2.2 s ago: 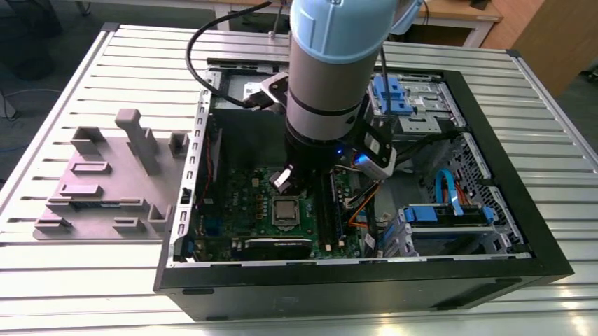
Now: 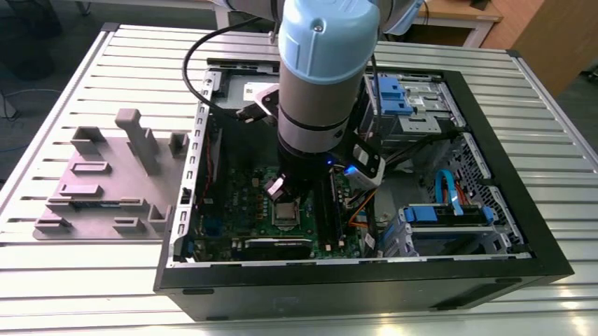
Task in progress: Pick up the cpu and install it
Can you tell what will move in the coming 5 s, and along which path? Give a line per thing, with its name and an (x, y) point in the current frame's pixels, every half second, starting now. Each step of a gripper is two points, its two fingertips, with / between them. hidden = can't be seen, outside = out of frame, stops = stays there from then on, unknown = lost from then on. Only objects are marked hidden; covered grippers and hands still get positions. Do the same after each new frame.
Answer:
gripper: (303, 202)/(303, 202) (303, 203)/(303, 203) (303, 204)/(303, 204) (303, 204)/(303, 204) (303, 206)/(303, 206) (303, 207)/(302, 207) (303, 207)/(302, 207) (303, 210)/(303, 210) stops

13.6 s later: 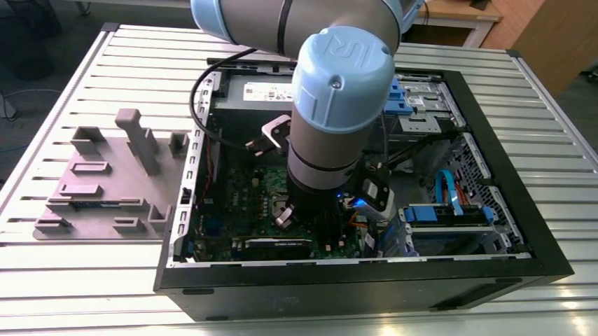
gripper: (310, 226)/(310, 226) (312, 226)/(312, 226) (312, 226)/(312, 226) (312, 225)/(312, 225) (313, 221)/(313, 221) (314, 218)/(313, 218) (313, 217)/(313, 218) (311, 213)/(311, 213) (303, 210)/(303, 210) (296, 208)/(296, 208) (296, 201)/(296, 202)

